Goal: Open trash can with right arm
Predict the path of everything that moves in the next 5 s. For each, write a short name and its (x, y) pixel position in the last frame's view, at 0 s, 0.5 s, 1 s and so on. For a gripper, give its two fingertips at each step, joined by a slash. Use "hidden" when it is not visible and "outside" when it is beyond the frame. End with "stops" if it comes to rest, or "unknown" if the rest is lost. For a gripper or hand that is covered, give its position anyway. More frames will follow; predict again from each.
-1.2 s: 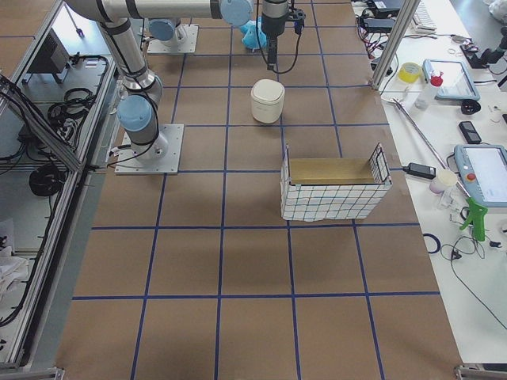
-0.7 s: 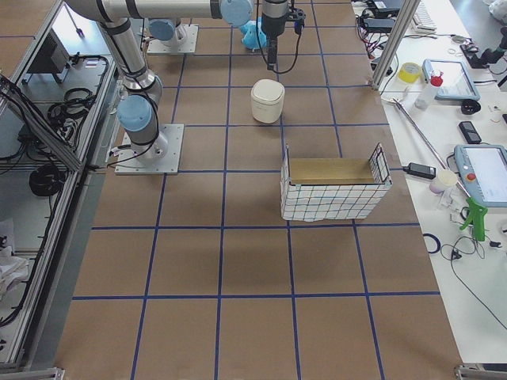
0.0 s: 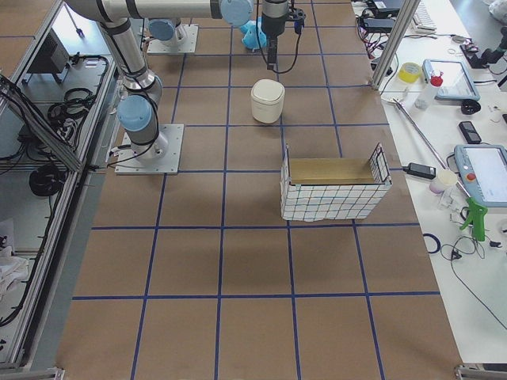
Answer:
robot gripper: (270, 70)/(273, 68) (270, 65)/(272, 63) (271, 62)/(273, 60) (271, 73)/(273, 71) (271, 83)/(273, 82) (273, 87)/(274, 86) (272, 90)/(273, 89) (269, 92)/(271, 91) (268, 86)/(270, 86) (268, 78)/(269, 77) (269, 64)/(271, 63)

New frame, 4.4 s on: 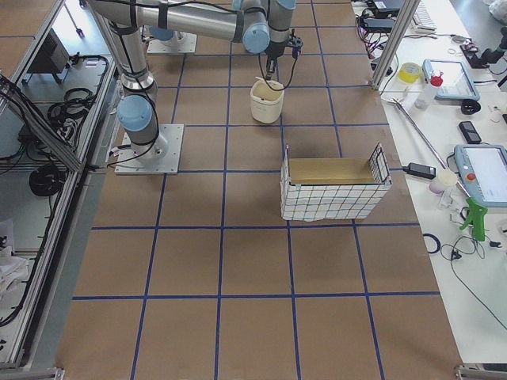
robot gripper: (268, 79)/(269, 78) (269, 65)/(270, 65) (272, 64)/(274, 63) (276, 67)/(277, 66) stops

